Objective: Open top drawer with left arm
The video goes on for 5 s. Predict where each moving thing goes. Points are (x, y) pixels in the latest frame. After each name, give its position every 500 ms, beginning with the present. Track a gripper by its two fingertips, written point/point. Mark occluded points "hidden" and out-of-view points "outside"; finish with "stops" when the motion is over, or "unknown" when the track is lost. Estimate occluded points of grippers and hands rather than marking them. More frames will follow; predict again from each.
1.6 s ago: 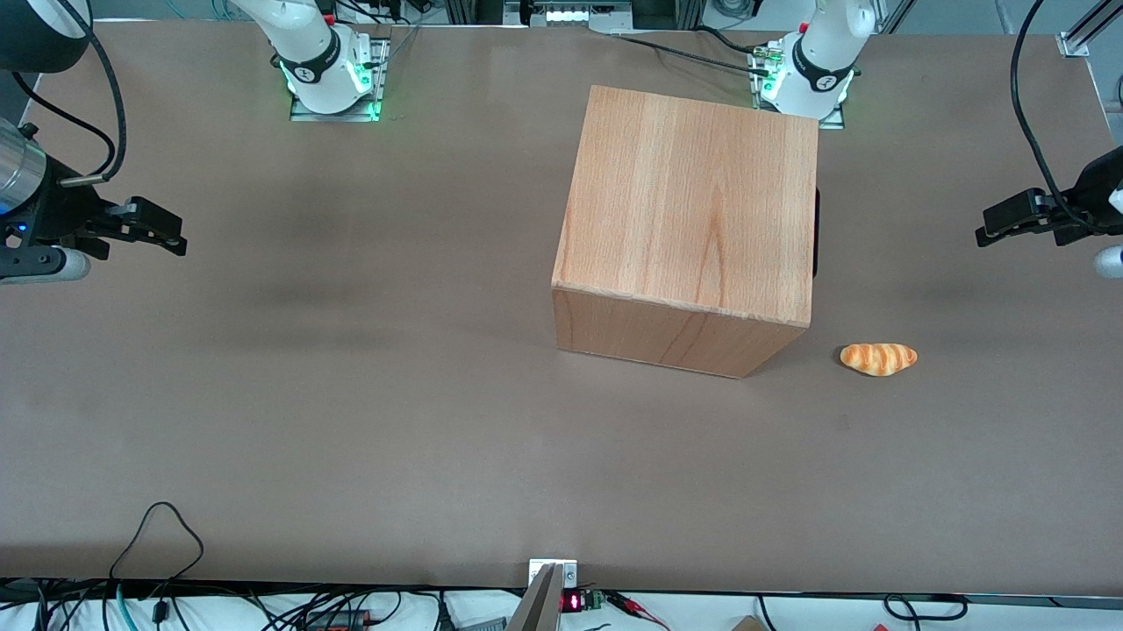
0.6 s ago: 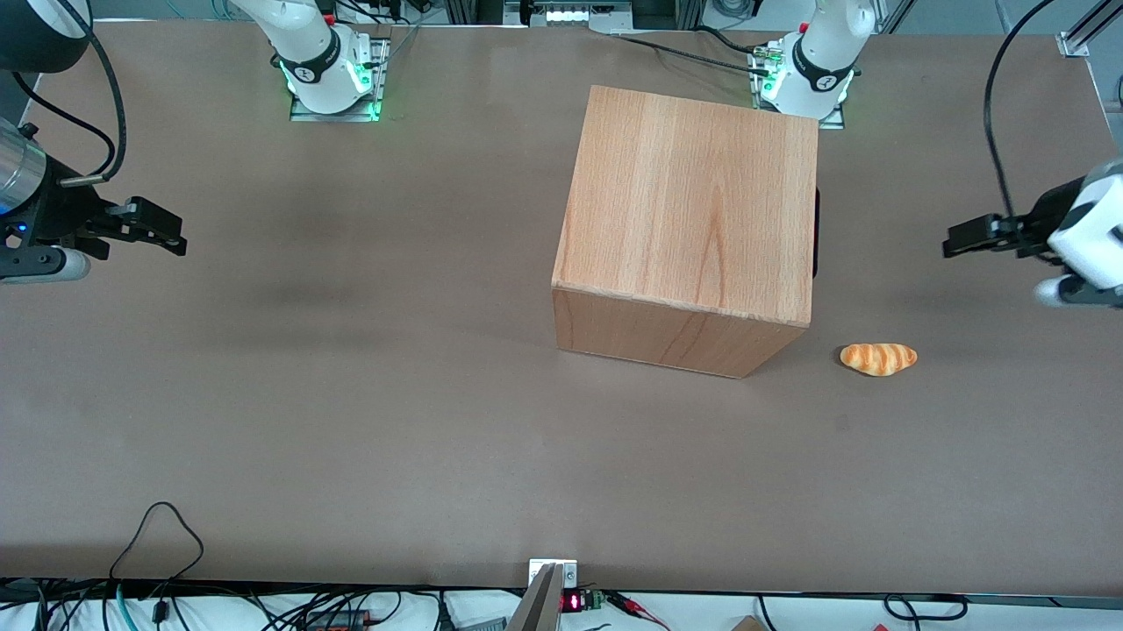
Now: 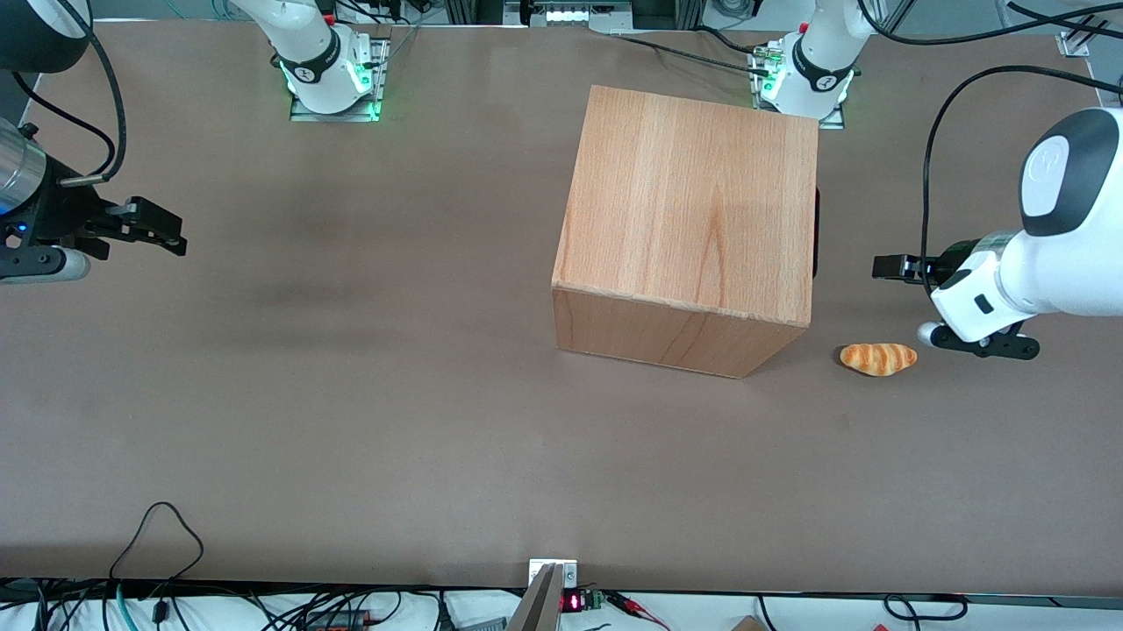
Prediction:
wooden top drawer with black handle: (721, 244) (721, 244) (721, 244) (721, 244) (721, 244) (722, 244) (723, 244) (729, 244) (749, 247) (770, 249) (800, 251)
gripper: (877, 271)/(936, 279) (850, 252)/(901, 265) (849, 245)/(895, 258) (827, 232)/(873, 247) (813, 226)/(857, 242) (810, 233)/(853, 248) (805, 238)/(848, 254) (805, 241)/(848, 257) (811, 244)/(853, 259) (851, 255)/(893, 266) (877, 261)/(922, 270)

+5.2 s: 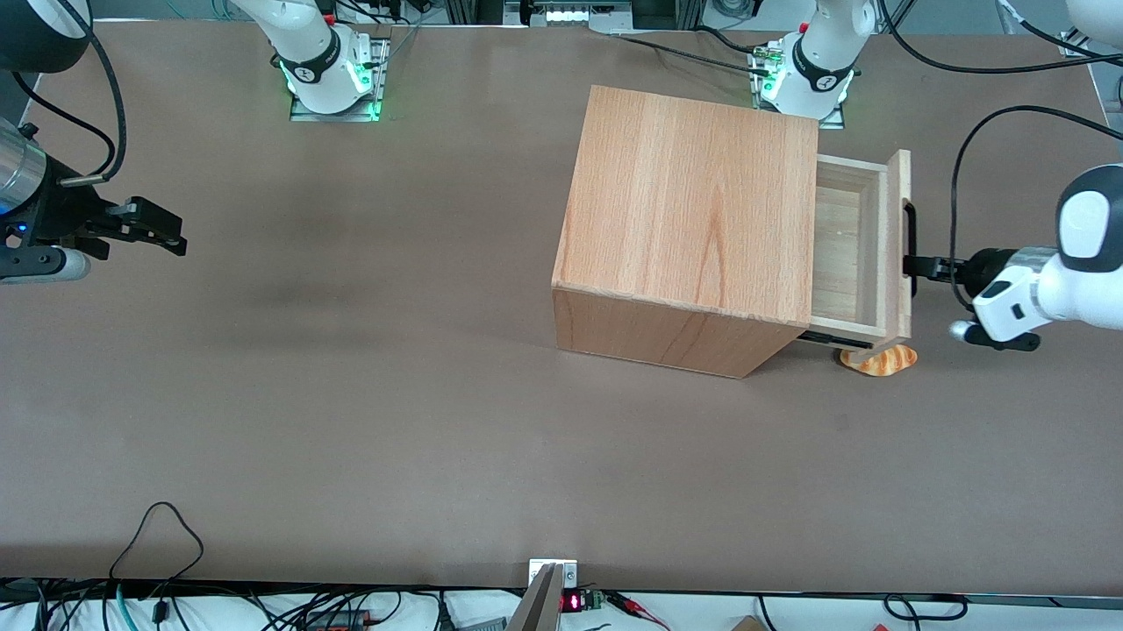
wooden top drawer with black handle: (814, 252) (838, 255) (858, 257) (872, 258) (881, 260) (890, 261) stops
gripper: (895, 265)/(940, 272) (922, 270)/(964, 274) (936, 274)/(979, 277) (953, 278)/(996, 279) (965, 281)/(1009, 281) (970, 282)/(1013, 282) (970, 282)/(1013, 282) (972, 283)/(1015, 284) (975, 291)/(1018, 295) (977, 290)/(1020, 299) (985, 288)/(1029, 297)

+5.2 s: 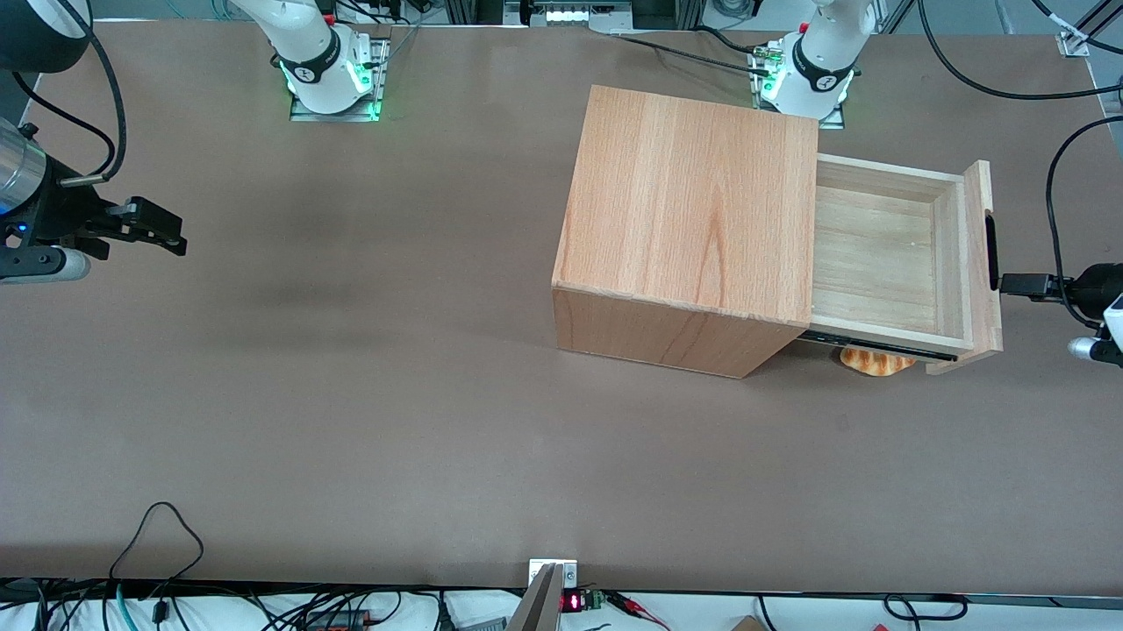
gripper: (988, 285)/(1031, 294) (1022, 266)/(1068, 277) (1043, 255)/(1096, 270) (994, 234)/(1054, 246) (954, 217)/(1019, 225) (939, 212)/(1005, 217) (932, 220)/(998, 221) (933, 212)/(998, 211) (957, 213)/(1024, 214) (965, 222)/(1033, 223) (969, 225)/(1038, 225)

